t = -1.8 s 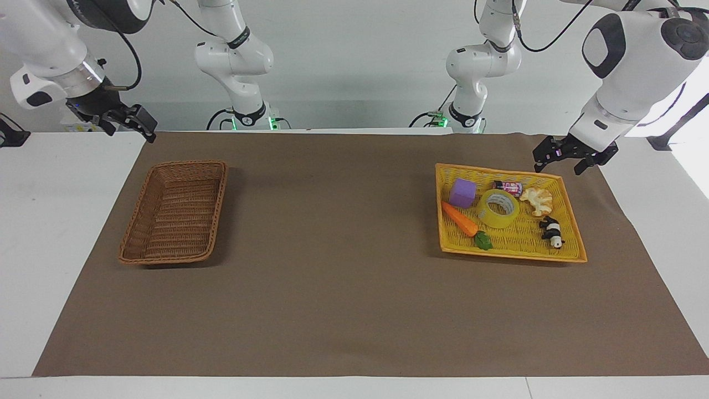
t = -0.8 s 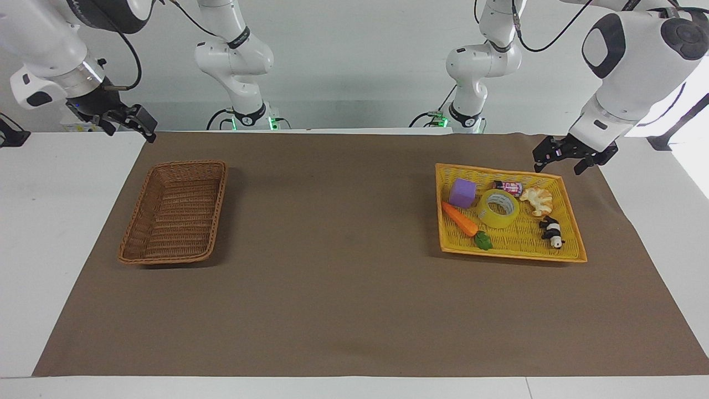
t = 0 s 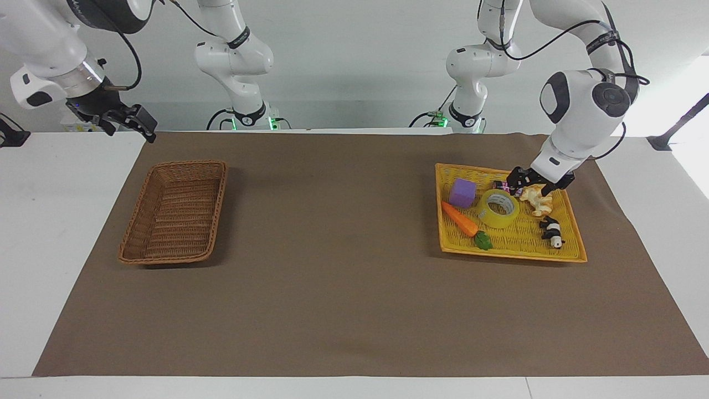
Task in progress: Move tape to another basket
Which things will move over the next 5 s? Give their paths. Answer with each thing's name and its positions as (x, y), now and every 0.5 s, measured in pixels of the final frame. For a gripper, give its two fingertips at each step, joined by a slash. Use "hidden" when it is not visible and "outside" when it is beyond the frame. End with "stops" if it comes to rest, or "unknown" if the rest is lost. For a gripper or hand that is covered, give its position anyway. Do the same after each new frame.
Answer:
yellow tape roll: (498, 208) (498, 208) (498, 208) (499, 208) (504, 208) (497, 209) (417, 196) (357, 181) (346, 170) stops
robot's left gripper: (513, 194)/(543, 194) (508, 202)/(534, 202) (503, 209)/(528, 209) (500, 212)/(520, 212) (508, 213)/(514, 213) (505, 216)/(512, 216) (415, 205)/(422, 205) (365, 190)/(372, 191) (358, 180)/(366, 181) stops
robot's right gripper: (113, 132)/(151, 139) (113, 132)/(151, 139) (113, 132)/(151, 139) (113, 132)/(151, 139) (113, 132)/(151, 139) (113, 132)/(151, 139) (113, 132)/(151, 139) (113, 132)/(151, 138) (154, 138)/(188, 133) (213, 148)/(234, 134) (258, 171)/(273, 147)

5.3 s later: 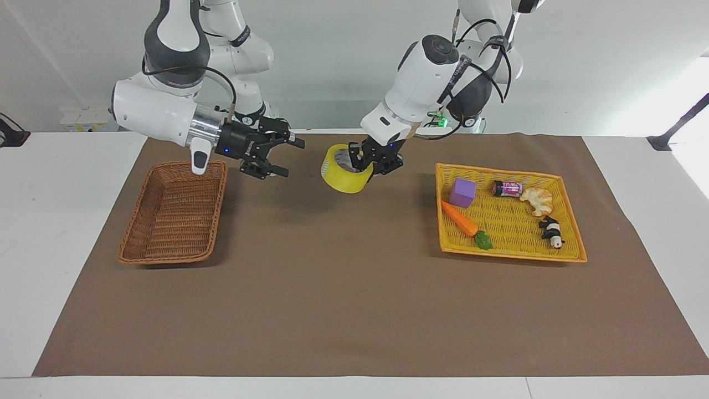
yellow tape roll: (347, 168) (348, 168) (349, 168) (350, 168) (351, 168) (351, 168) (351, 168) (351, 168) (348, 166) (323, 166) (263, 168)
robot's left gripper: (357, 179)/(365, 181) (358, 179)/(366, 181) (360, 179)/(368, 181) (361, 179)/(368, 181) (361, 179)/(369, 180) (361, 179)/(369, 180) (361, 179)/(369, 180) (361, 178)/(369, 180) (358, 176)/(373, 179) (376, 162)/(410, 168) (472, 186)/(505, 184)
robot's right gripper: (290, 172)/(305, 146) (304, 175)/(319, 149) (312, 173)/(326, 148) (323, 173)/(339, 151) (322, 173)/(338, 151) (328, 171)/(344, 149) (331, 171)/(345, 152) (335, 168)/(345, 156) (334, 168)/(343, 155) (325, 165)/(333, 152) (247, 167)/(253, 156)

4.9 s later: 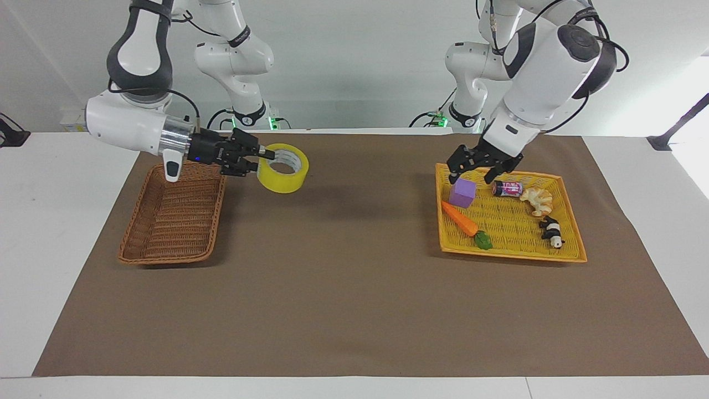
yellow tape roll: (282, 168) (216, 168) (192, 194) (185, 195) (186, 202) (180, 204) (179, 205) (174, 210) stops
robot's left gripper: (455, 182)/(488, 182) (518, 194)/(549, 188) (557, 195)/(586, 187) (563, 193)/(590, 184) (562, 183)/(595, 179) (552, 178)/(586, 175) stops
robot's right gripper: (267, 169)/(273, 157) (199, 169)/(203, 158) (181, 193)/(185, 184) (173, 194)/(178, 185) (173, 201)/(179, 193) (169, 204)/(178, 192) (157, 205)/(170, 190) (142, 197)/(164, 179) (136, 176)/(169, 164) (127, 145)/(164, 144) (123, 142)/(162, 142)

